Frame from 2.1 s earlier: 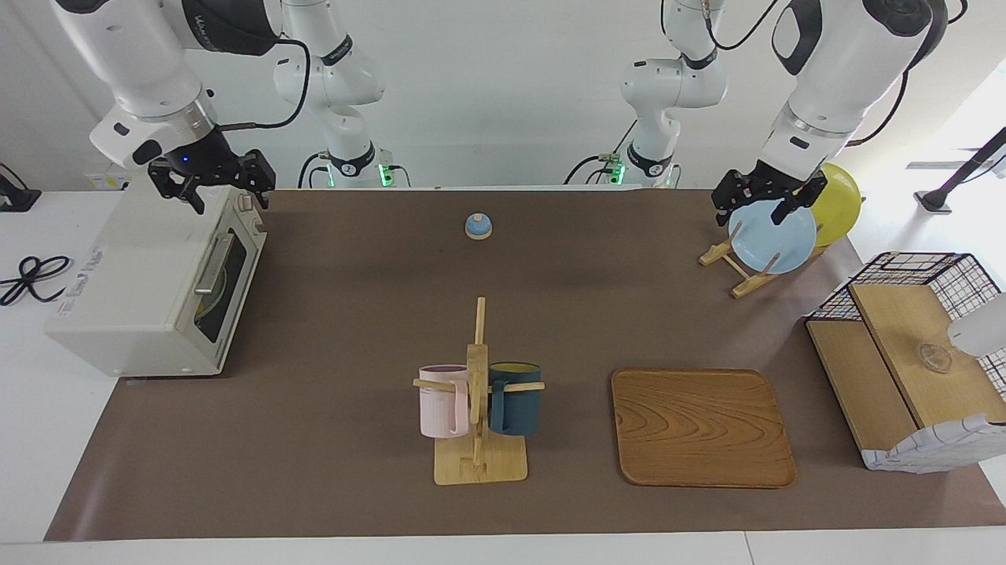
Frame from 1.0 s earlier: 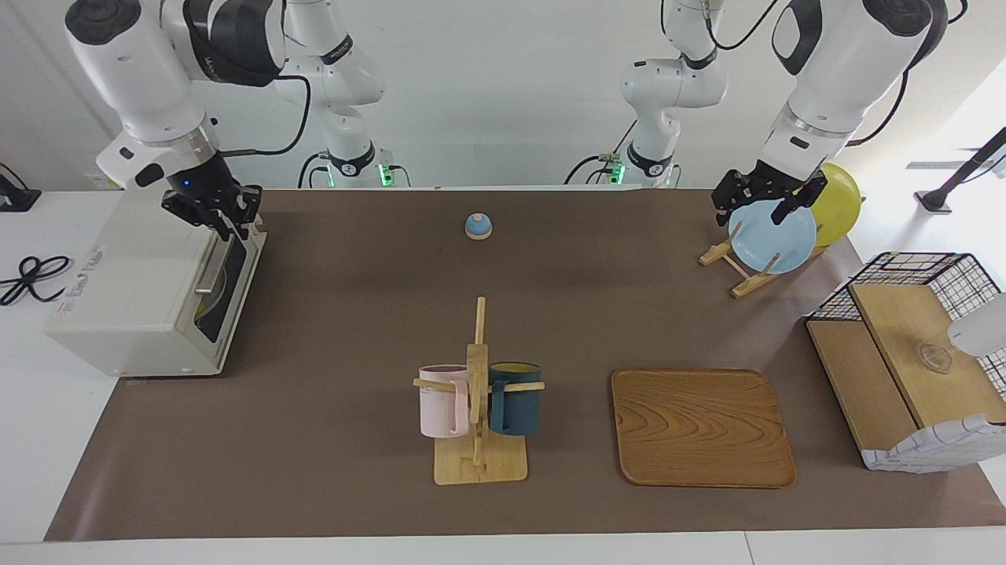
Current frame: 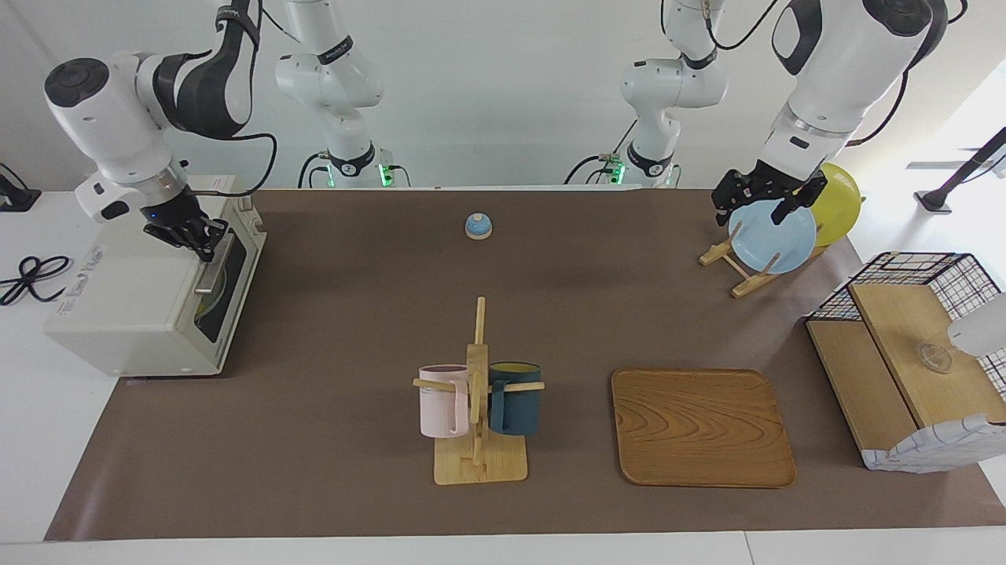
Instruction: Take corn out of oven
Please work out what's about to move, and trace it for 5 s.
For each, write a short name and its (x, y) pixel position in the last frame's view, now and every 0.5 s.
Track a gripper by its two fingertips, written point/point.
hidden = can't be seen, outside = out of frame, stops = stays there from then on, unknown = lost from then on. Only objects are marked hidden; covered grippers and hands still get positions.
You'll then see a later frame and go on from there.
oven door with glass window: (225, 284) (235, 286) (244, 288) (256, 292) (271, 303) (277, 309) stops
light green plate: hidden hidden hidden (206, 289) (214, 289) (219, 290) (220, 290) (223, 290) (227, 291) (240, 294) (269, 295)
yellow corn cob: hidden hidden hidden (201, 288) (211, 287) (219, 287) (219, 288) (220, 289) (224, 289) (236, 291) (263, 292)
robot's right gripper: (207, 258)/(208, 258) (210, 261)/(210, 261) (231, 265)/(232, 265) (287, 291)/(288, 291) (309, 312)/(310, 312) (320, 327)/(320, 327) (322, 309)/(338, 308) (268, 285)/(289, 286) (261, 281)/(283, 282) (268, 287)/(274, 287) (313, 282)/(314, 282)

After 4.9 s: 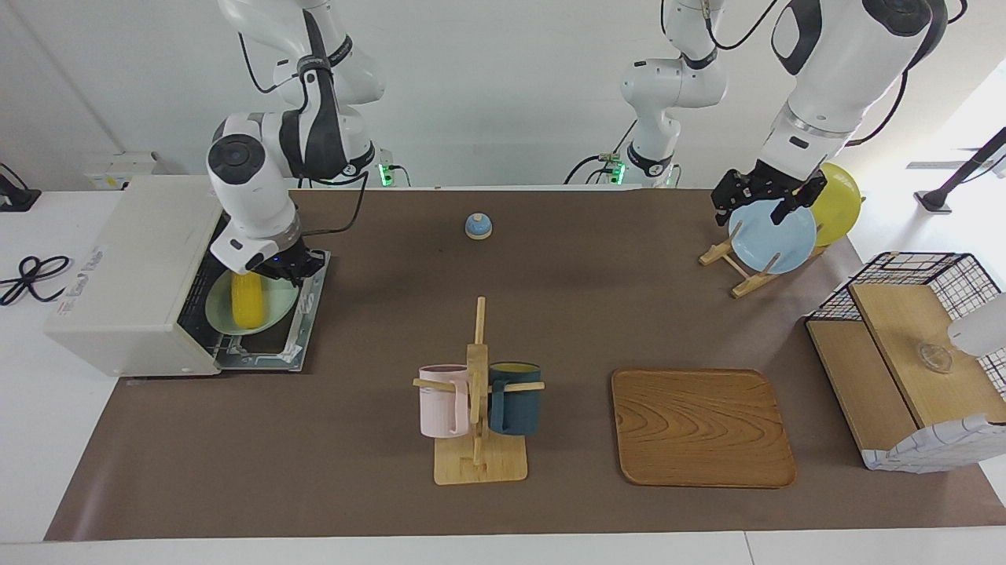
oven door with glass window: (277, 309) (277, 309) (277, 309) (277, 309) (277, 309) (277, 309) (277, 309) (277, 309) (262, 302) (244, 294) (227, 285)
light green plate: (251, 297) (382, 287) (475, 301) (483, 307) stops
yellow corn cob: (247, 293) (369, 283) (466, 300) (482, 307) (485, 307) (481, 306) (481, 306) (481, 306) (510, 312) (544, 320) (577, 327)
robot's left gripper: (724, 222)/(775, 220) (724, 222)/(775, 220) (724, 222)/(775, 220) (724, 223)/(776, 220) (719, 224)/(771, 222) (616, 230)/(665, 231) (489, 257)/(533, 259) (466, 309)/(508, 311) (463, 315)/(504, 319) (473, 319)/(497, 320) (550, 328)/(577, 327)
robot's right gripper: (301, 284)/(303, 284) (425, 277)/(426, 277) (520, 302)/(521, 303) (516, 306)/(528, 309) (457, 306)/(460, 306) (368, 307)/(368, 307) (325, 315)/(326, 315) (319, 316)/(320, 316) (297, 293)/(297, 293) (224, 264)/(224, 264) (220, 235)/(221, 235)

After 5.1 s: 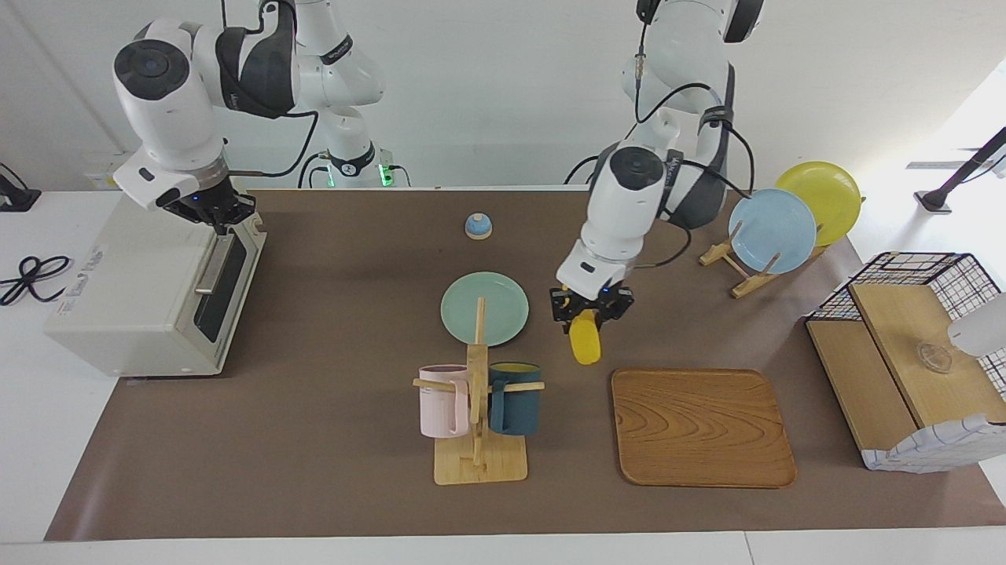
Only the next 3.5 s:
yellow corn cob: (582, 328) (682, 373) (712, 414) (715, 423) stops
robot's left gripper: (569, 334)/(596, 333) (685, 375)/(712, 373) (703, 429)/(729, 427) (704, 432)/(735, 431) (707, 407)/(756, 407) (733, 300)/(787, 298) (748, 190)/(801, 187) (739, 204)/(790, 201)
robot's right gripper: (220, 230)/(223, 230) (217, 222)/(252, 223) (217, 220)/(271, 218) (224, 222)/(279, 218) (221, 224)/(277, 221) (210, 219)/(266, 217) stops

